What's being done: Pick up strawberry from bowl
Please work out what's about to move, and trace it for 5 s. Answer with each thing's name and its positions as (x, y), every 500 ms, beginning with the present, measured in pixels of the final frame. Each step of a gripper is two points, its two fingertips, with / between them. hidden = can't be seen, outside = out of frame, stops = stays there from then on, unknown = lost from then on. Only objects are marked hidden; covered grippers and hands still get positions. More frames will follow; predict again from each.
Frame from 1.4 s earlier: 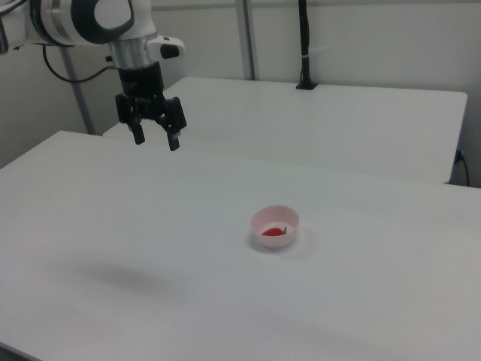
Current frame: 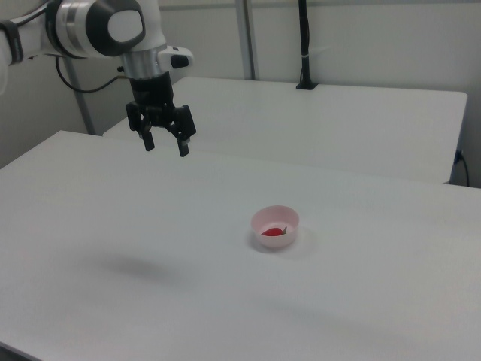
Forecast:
gripper: (186, 155)/(154, 150) (234, 180)/(202, 175) (271, 180)/(236, 178) (287, 200)/(253, 204) (288, 216)/(260, 221) (293, 226)/(266, 232) (292, 231)/(272, 236) (289, 230)/(275, 232) (287, 225)/(273, 227) (293, 217)/(269, 220) (297, 229)/(271, 233)

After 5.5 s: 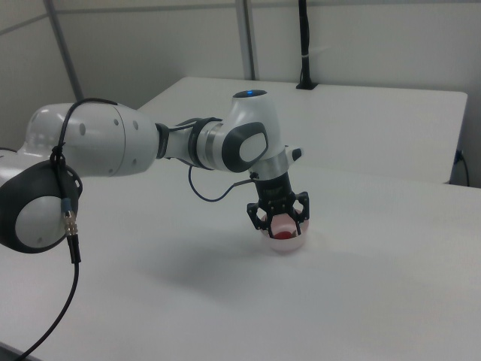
gripper: (300, 236)/(275, 241) (288, 241)/(278, 242) (292, 232)/(271, 236) (293, 236)/(269, 240) (298, 239)/(273, 243) (297, 241)/(274, 246) (294, 245)/(276, 249) (292, 246)/(276, 248) (286, 241)/(270, 241) (286, 232)/(266, 232) (292, 235)/(272, 235)

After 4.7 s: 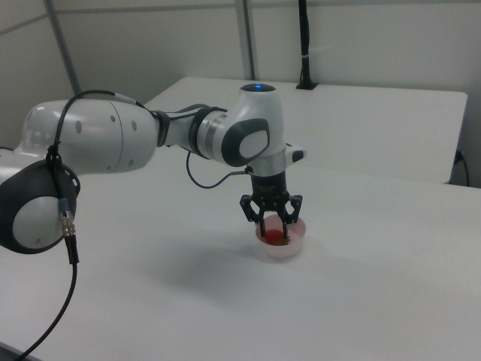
red strawberry: (276, 239) (279, 239) (283, 238) (284, 238) (282, 237) (278, 237) (278, 236) (277, 236) (278, 233) (279, 229) (279, 225)
gripper: (286, 236)/(266, 236) (292, 235)/(273, 236) (301, 231)/(267, 233) (302, 241)/(274, 247) (295, 243)/(281, 246) (294, 228)/(270, 231) (296, 234)/(271, 233) (290, 238)/(271, 229) (293, 241)/(277, 230) (294, 243)/(281, 234) (290, 233)/(278, 224)

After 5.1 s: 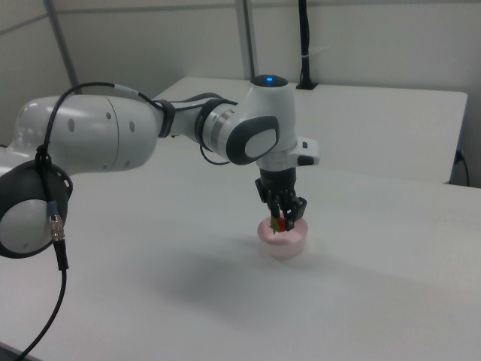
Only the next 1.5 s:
red strawberry: (280, 224) (310, 245) (340, 266) (371, 286)
gripper: (290, 230)/(278, 221) (328, 241)/(309, 235) (375, 274)/(355, 269) (389, 274)/(356, 266)

